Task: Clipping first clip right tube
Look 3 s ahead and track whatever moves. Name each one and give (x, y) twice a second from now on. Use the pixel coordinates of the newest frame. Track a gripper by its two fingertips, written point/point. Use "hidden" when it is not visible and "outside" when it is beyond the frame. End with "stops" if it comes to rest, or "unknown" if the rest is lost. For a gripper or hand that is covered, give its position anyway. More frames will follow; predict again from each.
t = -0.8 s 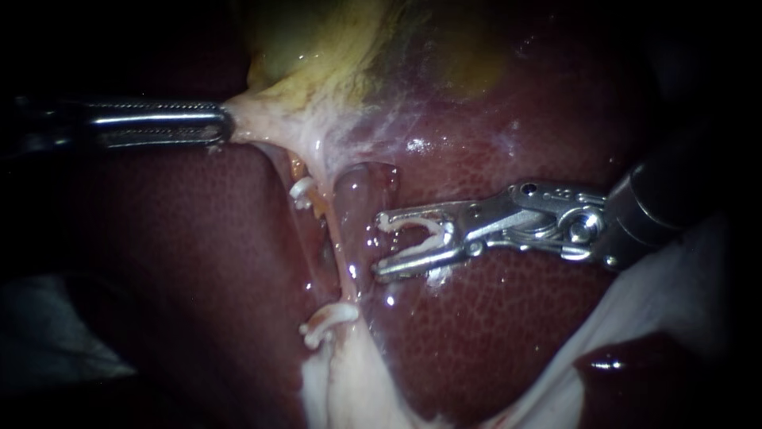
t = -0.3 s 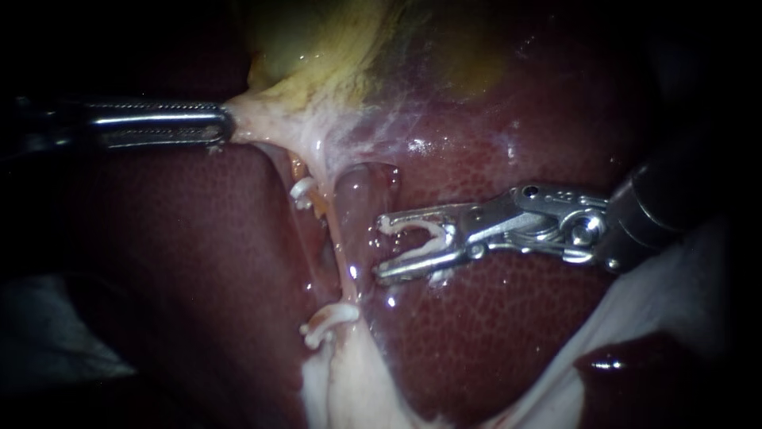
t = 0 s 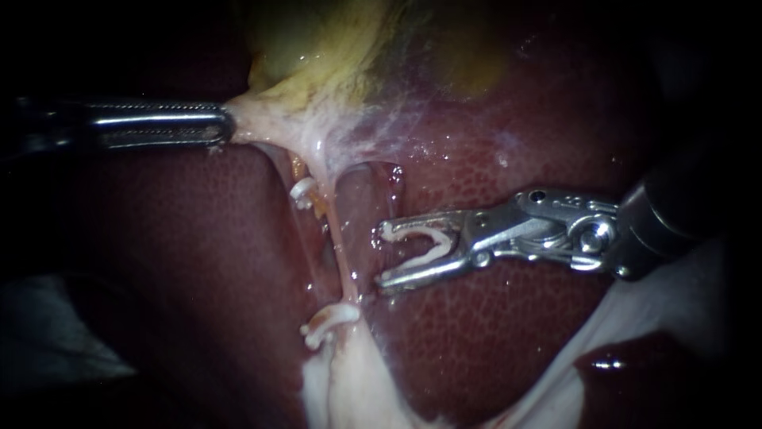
white surgical clip: (418, 249) (402, 263) (382, 265) (364, 284) (345, 303) (341, 317) (333, 305)
right gripper: (381, 228)/(379, 286) (364, 241)/(363, 303) (348, 244)/(342, 303) (327, 263)/(323, 324) (306, 282)/(306, 342) (299, 303)/(302, 352) (292, 307)/(294, 324)

